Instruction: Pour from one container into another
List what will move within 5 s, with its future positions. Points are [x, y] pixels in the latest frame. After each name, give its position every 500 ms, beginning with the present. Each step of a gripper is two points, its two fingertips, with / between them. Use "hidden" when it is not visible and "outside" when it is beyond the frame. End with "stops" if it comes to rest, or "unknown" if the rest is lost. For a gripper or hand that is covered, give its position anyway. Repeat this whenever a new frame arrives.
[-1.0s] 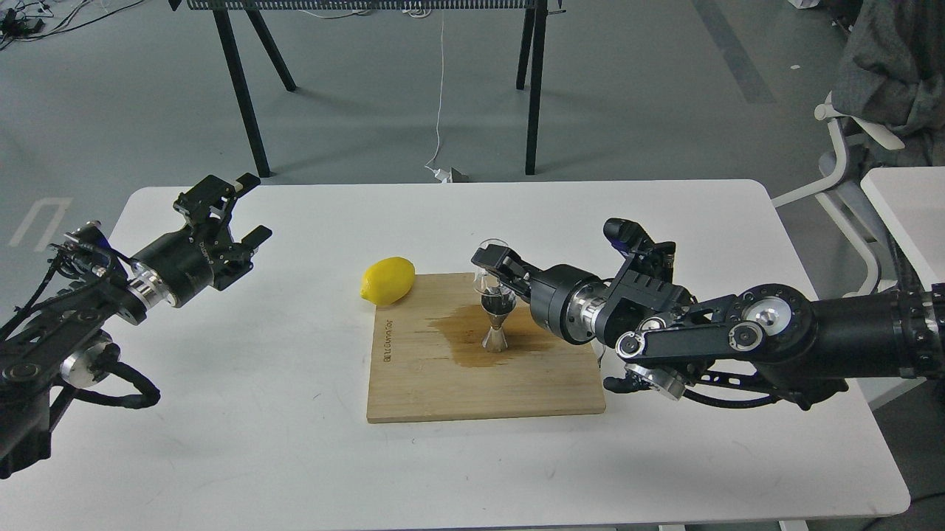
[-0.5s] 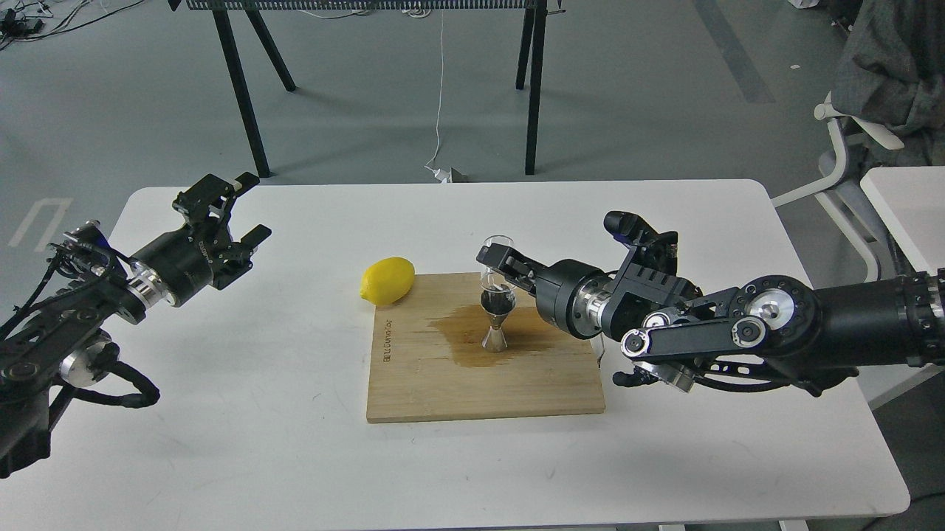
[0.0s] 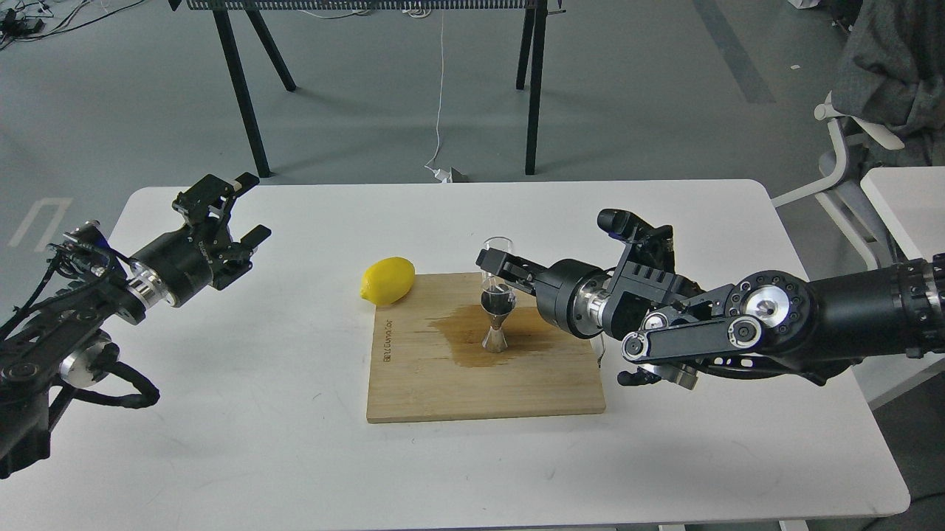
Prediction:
small clear glass cup: [499, 263] [521, 249] [543, 236] [659, 238] [746, 272] [752, 317] [727, 320] [716, 322] [711, 324] stops
robot's right gripper: [482, 257]/[506, 268] [476, 260]/[500, 271] [532, 216]/[543, 240] [661, 206]/[639, 232] [756, 252]/[723, 261] [764, 307]/[733, 310] [746, 312]/[716, 314] [731, 314]/[699, 317] [728, 315]/[693, 319] [733, 318]/[676, 327] [767, 311]/[704, 328]

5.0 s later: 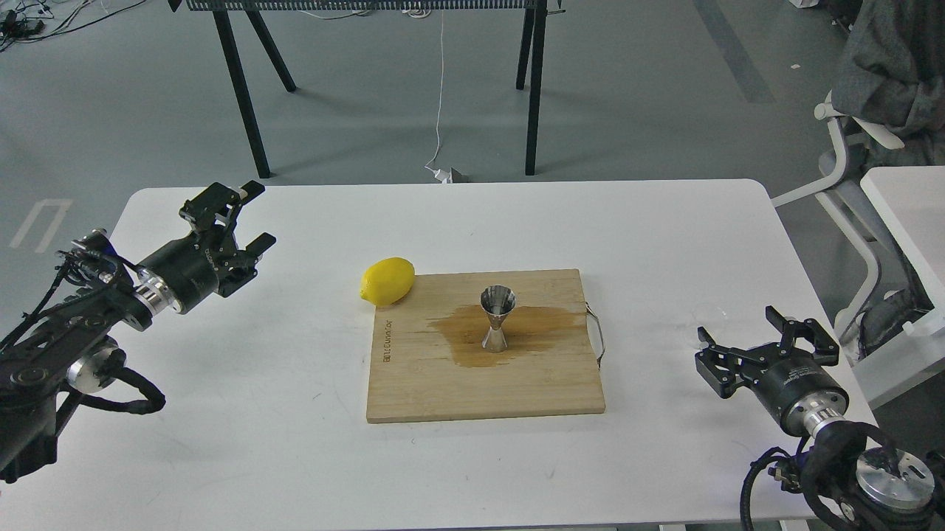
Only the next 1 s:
robot's left gripper: [261, 189]/[271, 235] [264, 189]/[275, 236] [231, 166]/[251, 215]
robot's right gripper: [765, 311]/[702, 328] [792, 193]/[723, 239] [796, 166]/[730, 207]

